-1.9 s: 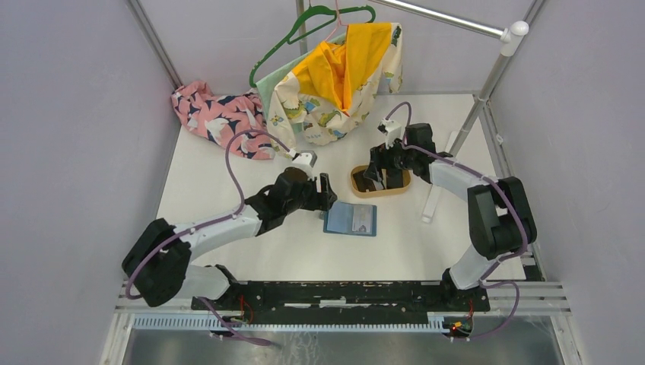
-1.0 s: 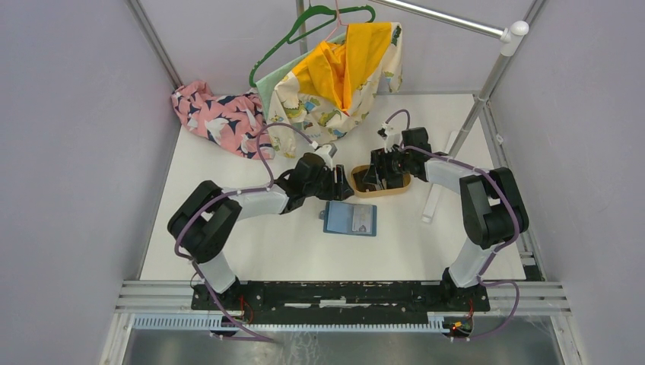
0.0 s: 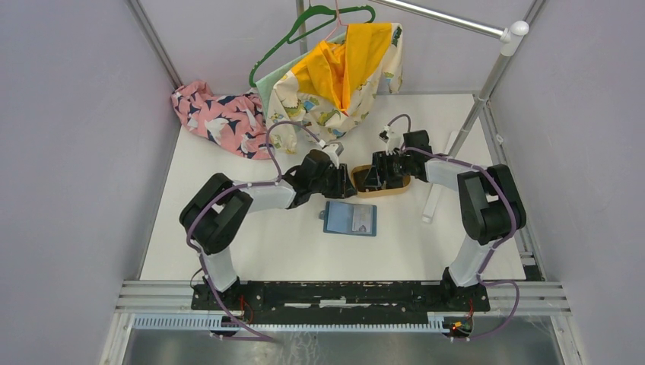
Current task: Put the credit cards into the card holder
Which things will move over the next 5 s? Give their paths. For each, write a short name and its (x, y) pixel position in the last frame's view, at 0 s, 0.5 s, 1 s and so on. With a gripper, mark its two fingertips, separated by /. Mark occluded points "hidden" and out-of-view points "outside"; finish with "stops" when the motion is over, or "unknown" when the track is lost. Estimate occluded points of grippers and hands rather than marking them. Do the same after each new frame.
black credit card: (392, 178) hidden hidden hidden hidden hidden hidden hidden (375, 171) (378, 169) (380, 167)
robot's left gripper: (349, 191)/(357, 192) (349, 192)/(356, 193) (351, 192)/(356, 193) (353, 192)/(357, 192) (351, 185)/(358, 186) (347, 185)/(355, 186) (344, 188)/(352, 188) (342, 189)/(350, 189) (341, 189)/(349, 189) (340, 188)/(349, 189) (335, 187)/(348, 188)
robot's right gripper: (363, 184)/(373, 181) (360, 183)/(367, 183) (358, 184)/(363, 185) (357, 182)/(362, 184) (362, 179)/(367, 181) (359, 181)/(364, 183) (355, 183)/(360, 184) (365, 180)/(366, 181) (367, 179)/(369, 180) (376, 177)/(376, 177) (383, 164)/(383, 164)

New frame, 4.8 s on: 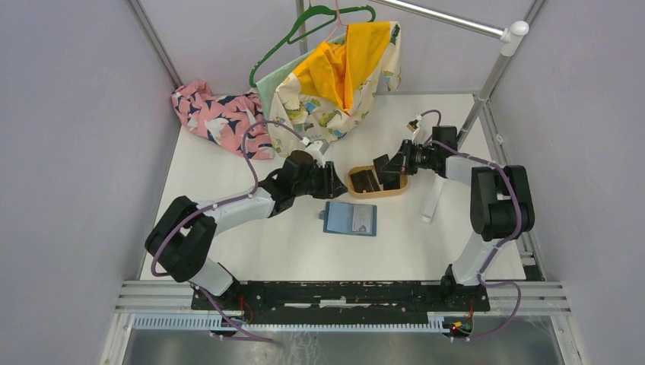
black credit card: (382, 165) (377, 168) (361, 178) (360, 182) (360, 185) (359, 196) (357, 208) (356, 212) (358, 214) stops
robot's left gripper: (338, 188)/(347, 189) (339, 186)/(351, 189) (350, 185)/(357, 190) (359, 192)/(362, 195) (365, 193)/(366, 194) (360, 206)/(360, 206) (355, 219)/(355, 219) (353, 219)/(353, 219) (316, 205)/(335, 216) (314, 218)/(328, 222) (319, 217)/(328, 220)
robot's right gripper: (382, 169)/(382, 169) (376, 174)/(376, 174) (362, 183)/(362, 183) (361, 186)/(361, 186) (360, 187)/(360, 187) (365, 198)/(362, 173) (365, 213)/(361, 194) (360, 204)/(360, 204) (366, 206)/(366, 206) (369, 204)/(369, 204) (372, 204)/(372, 204)

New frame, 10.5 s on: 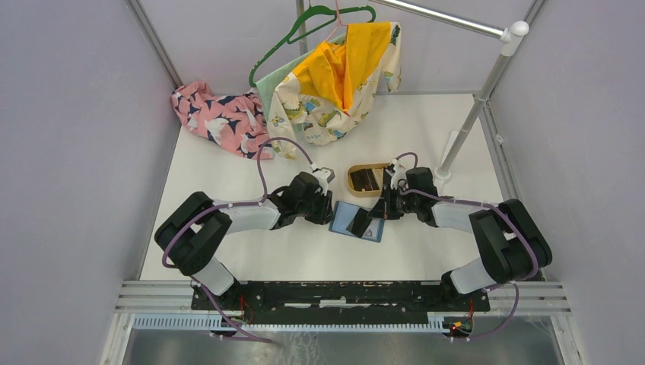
robot's left gripper: (329, 216)/(334, 218) (330, 216)/(335, 218) (331, 217)/(335, 219) (332, 216)/(337, 218) (335, 217)/(340, 220) (334, 217)/(341, 220) (334, 218)/(340, 221) (335, 221)/(341, 224) (334, 220)/(341, 224) (360, 225)/(363, 226) (366, 224)/(368, 224)
robot's right gripper: (369, 214)/(369, 214) (367, 213)/(367, 213) (367, 212)/(367, 212) (369, 211)/(369, 211) (371, 210)/(371, 210) (371, 210)/(371, 210) (369, 212)/(369, 212) (363, 211)/(363, 211) (357, 210)/(357, 210) stops

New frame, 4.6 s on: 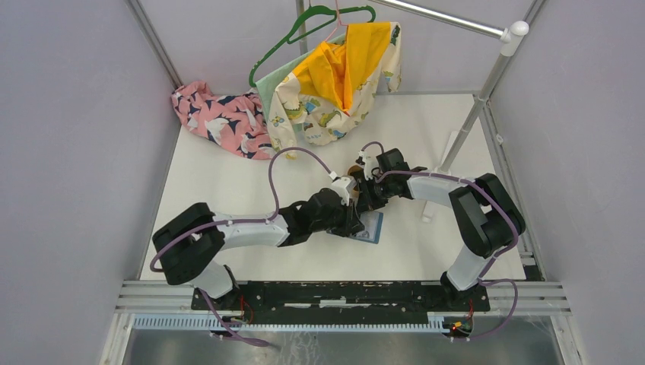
robot's left gripper: (361, 225)/(363, 226) (367, 224)/(370, 225) (360, 220)/(368, 222) (352, 218)/(363, 221) (346, 213)/(358, 218) (313, 192)/(322, 194) (315, 200)/(320, 201) (324, 203)/(328, 204) (325, 214)/(328, 215) (315, 207)/(321, 208) (327, 211)/(333, 212)
robot's right gripper: (356, 212)/(357, 212) (356, 212)/(357, 212) (356, 212)/(357, 211) (354, 211)/(360, 208) (357, 206)/(363, 199) (360, 219)/(359, 218) (351, 218)/(351, 218) (351, 217)/(351, 217) (351, 212)/(351, 212) (354, 223)/(354, 221) (353, 208)/(354, 205)

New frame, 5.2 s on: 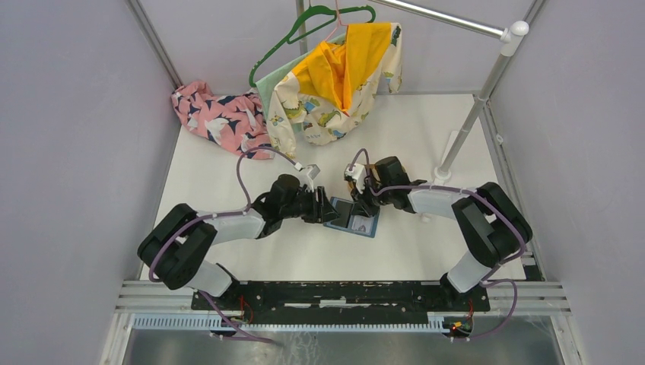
black credit card: (342, 214) (341, 213) (341, 213) (341, 213) (341, 213) (343, 212) (347, 211) (349, 208) (351, 207) hidden (360, 216)
robot's left gripper: (332, 214)/(341, 215) (329, 208)/(342, 210) (330, 210)/(341, 211) (332, 210)/(342, 212) (330, 212)/(341, 213) (335, 213)/(345, 215) (345, 209)/(354, 210) (349, 211)/(358, 211) (356, 212)/(365, 213) (353, 215)/(362, 215) (342, 212)/(352, 213)
robot's right gripper: (351, 212)/(352, 209) (351, 211)/(352, 208) (351, 211)/(352, 208) (351, 211)/(353, 208) (351, 211)/(352, 208) (352, 211)/(353, 208) (354, 210)/(355, 208) (358, 202)/(360, 197) (361, 202)/(364, 196) (367, 198)/(372, 193) (373, 194)/(377, 188)

